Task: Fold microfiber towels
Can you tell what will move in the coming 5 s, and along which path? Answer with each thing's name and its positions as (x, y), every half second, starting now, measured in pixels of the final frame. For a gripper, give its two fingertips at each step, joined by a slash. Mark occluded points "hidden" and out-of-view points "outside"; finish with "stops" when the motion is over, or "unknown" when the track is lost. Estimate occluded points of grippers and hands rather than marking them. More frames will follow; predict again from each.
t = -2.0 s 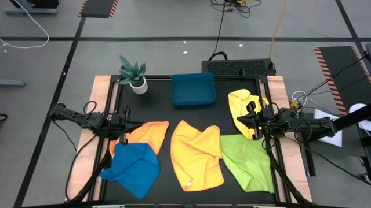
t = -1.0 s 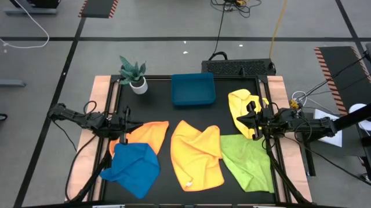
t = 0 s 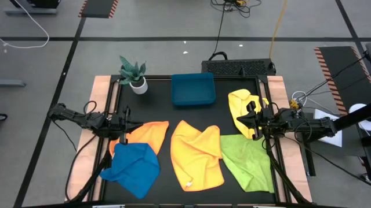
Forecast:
left gripper: (143, 124)/(143, 122) (143, 122)/(143, 121) (146, 119)/(146, 118) (161, 124)/(160, 119) (177, 129)/(174, 120) (181, 130)/(180, 121) (181, 130)/(183, 122) (182, 128)/(184, 123) (183, 125)/(184, 123) (183, 125)/(184, 124) (182, 129)/(182, 128)

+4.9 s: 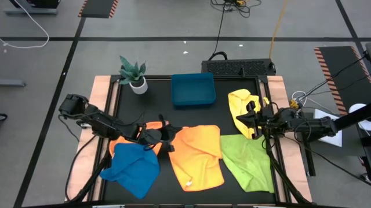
light orange microfiber towel: (197, 157) (197, 157) (197, 157) (197, 157) (197, 157) (197, 157) (197, 156) (196, 154) (197, 149) (198, 154) (198, 162)
left gripper: (183, 129)/(183, 128) (182, 128)/(182, 127) (182, 128)/(182, 127) (182, 128)/(182, 127) (182, 128)/(182, 127) (181, 128)/(181, 127) (180, 127)/(180, 126) (179, 125)/(179, 124) (175, 126)/(175, 125) (169, 142)/(169, 141) (164, 149)/(163, 148)
right gripper: (236, 118)/(236, 117) (225, 127)/(226, 125) (221, 129)/(222, 123) (219, 128)/(220, 123) (217, 126)/(218, 123) (216, 125)/(216, 123) (215, 123)/(215, 122) (215, 122)/(215, 120) (221, 126)/(221, 125) (235, 146)/(234, 145) (242, 154)/(241, 153)

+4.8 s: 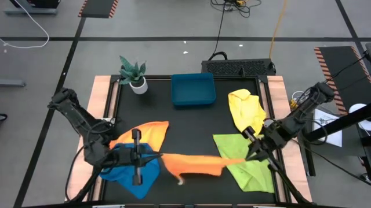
light orange microfiber towel: (198, 165) (197, 158) (195, 151) (194, 147) (194, 150) (194, 153) (194, 156) stops
left gripper: (163, 155)/(163, 154) (164, 140)/(164, 139) (166, 126)/(166, 124) (168, 120)/(167, 118) (170, 127)/(170, 126) (170, 136)/(170, 135) (169, 145)/(169, 144) (168, 156)/(168, 155) (168, 166)/(168, 162) (171, 158)/(170, 153) (177, 151)/(177, 147)
right gripper: (246, 161)/(245, 159) (237, 144)/(237, 143) (228, 128)/(229, 127) (222, 122)/(223, 121) (220, 131)/(220, 129) (219, 142)/(219, 141) (219, 155)/(219, 154) (220, 164)/(219, 162) (228, 172)/(222, 169) (222, 163)/(217, 157) (215, 148)/(215, 141)

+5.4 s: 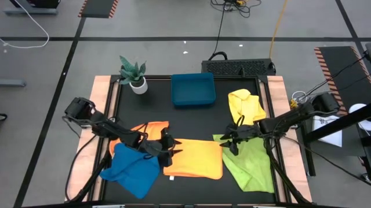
light orange microfiber towel: (194, 158) (194, 158) (194, 158) (194, 158) (194, 158) (194, 157) (194, 157) (196, 154) (196, 153) stops
left gripper: (183, 150)/(183, 143) (188, 148)/(186, 140) (192, 145)/(190, 137) (199, 145)/(198, 138) (208, 146)/(207, 140) (215, 147)/(216, 142) (215, 146)/(216, 144) (215, 141)/(215, 140) (214, 139)/(214, 137) (212, 137)/(212, 135) (210, 135)/(210, 133)
right gripper: (219, 145)/(220, 139) (218, 146)/(218, 142) (216, 147)/(217, 144) (216, 147)/(216, 145) (215, 147)/(215, 145) (214, 147)/(214, 145) (214, 147)/(214, 145) (220, 155)/(218, 147) (222, 158)/(220, 149) (222, 159)/(221, 150) (222, 160)/(221, 151)

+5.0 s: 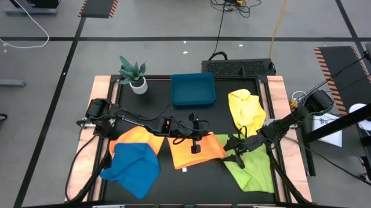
light orange microfiber towel: (196, 150) (197, 151) (200, 159) (202, 172) (194, 169) (192, 150) (192, 144) (192, 141) (187, 142) (183, 147) (184, 152)
left gripper: (210, 135)/(210, 133) (208, 136)/(208, 134) (197, 148)/(197, 146) (183, 169)/(183, 168) (181, 159)/(180, 157) (181, 132)/(180, 131) (183, 124)/(182, 123) (184, 123)/(183, 122) (183, 126)/(183, 125) (182, 135)/(182, 133) (182, 144)/(182, 142)
right gripper: (222, 160)/(221, 151) (222, 159)/(223, 154) (223, 163)/(222, 161) (223, 170)/(222, 169) (216, 159)/(216, 158) (210, 133)/(210, 132) (211, 125)/(211, 124) (213, 122)/(213, 120) (213, 126)/(213, 119) (210, 136)/(210, 128) (205, 136)/(204, 125)

